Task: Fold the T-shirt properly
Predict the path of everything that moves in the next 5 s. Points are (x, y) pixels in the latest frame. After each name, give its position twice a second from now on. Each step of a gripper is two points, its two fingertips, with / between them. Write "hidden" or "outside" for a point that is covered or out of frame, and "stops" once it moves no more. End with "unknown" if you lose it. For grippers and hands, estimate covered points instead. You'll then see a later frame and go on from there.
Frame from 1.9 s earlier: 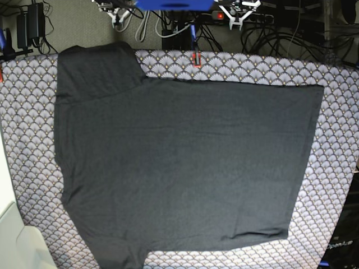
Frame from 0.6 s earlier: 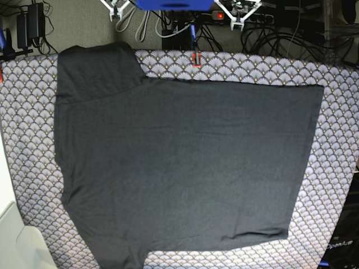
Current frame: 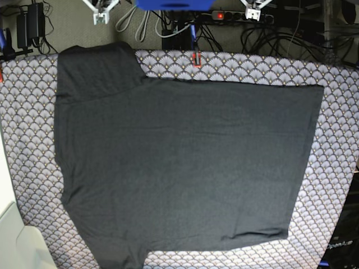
robot's left gripper: (247, 3)/(247, 3) (248, 19)/(247, 19) (273, 38)/(273, 38) (274, 42)/(274, 42) (290, 53)/(290, 53) (297, 55)/(296, 55) (299, 57)/(299, 57) (300, 59)/(300, 59) (315, 71)/(315, 71) (333, 78)/(324, 81) (327, 89)/(314, 94)
robot's right gripper: (112, 6)/(111, 6) (96, 18)/(95, 18) (82, 57)/(81, 57) (68, 78)/(53, 81) (60, 64)/(47, 67) (63, 61)/(50, 64) (68, 61)/(55, 64) (69, 65)/(68, 65) stops

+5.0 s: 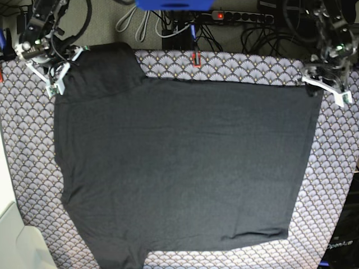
dark grey T-shirt: (176, 159) (176, 159) (176, 159) (176, 159) (176, 159) (176, 159) (176, 161) (176, 165) (176, 173) (176, 178) (176, 182)
robot's left gripper: (327, 89)/(314, 94) (335, 94)/(323, 101) (330, 90)/(319, 97) (323, 95)/(311, 101) (320, 96)/(320, 96) (325, 94)/(324, 94) (320, 109)/(319, 109) (322, 132)/(321, 133) (323, 137)/(322, 138) (312, 147)/(312, 147) (319, 162)/(318, 162)
robot's right gripper: (68, 65)/(67, 66) (69, 66)/(68, 66) (69, 66)/(68, 66) (69, 66)/(68, 66) (68, 67)/(66, 67) (57, 73)/(56, 74) (56, 92)/(55, 92) (51, 117)/(50, 117) (54, 136)/(53, 137) (61, 152)/(60, 152) (60, 166)/(59, 167)

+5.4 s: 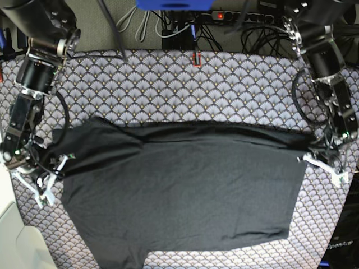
robot's left gripper: (318, 163)/(317, 164) (321, 171)/(320, 171) (320, 171)/(320, 171) (326, 167)/(313, 172) (321, 139)/(309, 143) (325, 135)/(313, 141) (322, 139)/(310, 145) (317, 140)/(309, 144) (313, 142)/(312, 143) stops
robot's right gripper: (58, 174)/(57, 174) (57, 167)/(56, 168) (58, 169)/(57, 170) (63, 166)/(51, 169) (64, 148)/(51, 152) (65, 145)/(52, 150) (65, 145)/(52, 150) (64, 145)/(51, 149) (64, 135)/(51, 140) (60, 143)/(46, 148) (62, 137)/(48, 141)

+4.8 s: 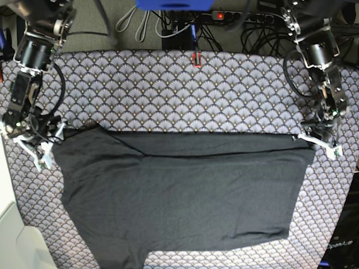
dark grey T-shirt: (176, 190) (176, 190) (176, 190) (176, 190) (176, 185) (176, 176) (175, 165) (174, 150) (174, 144) (174, 151) (174, 161)
robot's left gripper: (313, 141)/(312, 141) (313, 141)/(312, 141) (313, 141)/(312, 141) (313, 141)/(312, 141) (315, 140)/(313, 141) (318, 127)/(317, 127) (322, 111)/(320, 111) (332, 98)/(330, 99) (331, 86)/(329, 86) (335, 98)/(333, 98) (328, 120)/(326, 120)
robot's right gripper: (63, 137)/(49, 141) (62, 137)/(48, 141) (68, 131)/(55, 134) (65, 132)/(57, 134) (54, 138)/(52, 139) (50, 121)/(48, 122) (44, 100)/(42, 101) (36, 77)/(35, 78) (34, 76)/(32, 77) (28, 100)/(26, 101) (29, 124)/(28, 125)

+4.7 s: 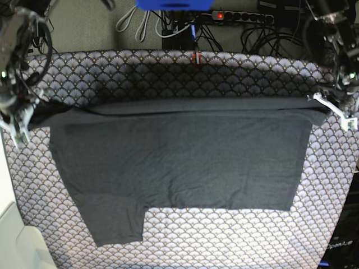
dark grey T-shirt: (174, 159) (173, 163) (173, 162) (172, 161) (172, 158) (173, 153) (173, 149) (173, 145) (173, 141) stops
robot's left gripper: (332, 108)/(331, 108) (328, 118)/(326, 118) (331, 116)/(330, 117) (330, 131)/(329, 132) (319, 120)/(318, 120) (317, 114)/(315, 114) (326, 104)/(324, 104) (323, 94)/(322, 94) (324, 89)/(323, 89) (322, 81)/(320, 80) (328, 82)/(317, 80)
robot's right gripper: (25, 119)/(24, 119) (31, 121)/(29, 122) (34, 117)/(32, 118) (29, 136)/(28, 136) (32, 114)/(31, 114) (31, 109)/(30, 110) (38, 92)/(37, 92) (31, 80)/(30, 81) (32, 75)/(31, 76) (36, 72)/(34, 73) (38, 65)/(24, 74)

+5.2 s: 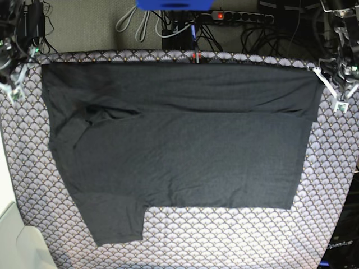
robot's left gripper: (334, 82)/(323, 80) outside/(351, 112) outside/(352, 162) (342, 193)/(332, 198) (328, 194)/(319, 199) (327, 183)/(317, 187) (325, 181)/(315, 185) (325, 181)/(315, 185) (321, 190)/(311, 194) (314, 202)/(304, 205) (307, 186)/(297, 190)
robot's right gripper: (26, 73)/(11, 80) (18, 115)/(2, 121) (45, 169)/(31, 174) (70, 187)/(57, 192) (67, 193)/(54, 193) (67, 183)/(54, 182) (69, 174)/(56, 173) (66, 170)/(65, 170) (66, 171)/(65, 171) (68, 166)/(67, 166) (68, 165)/(67, 165)

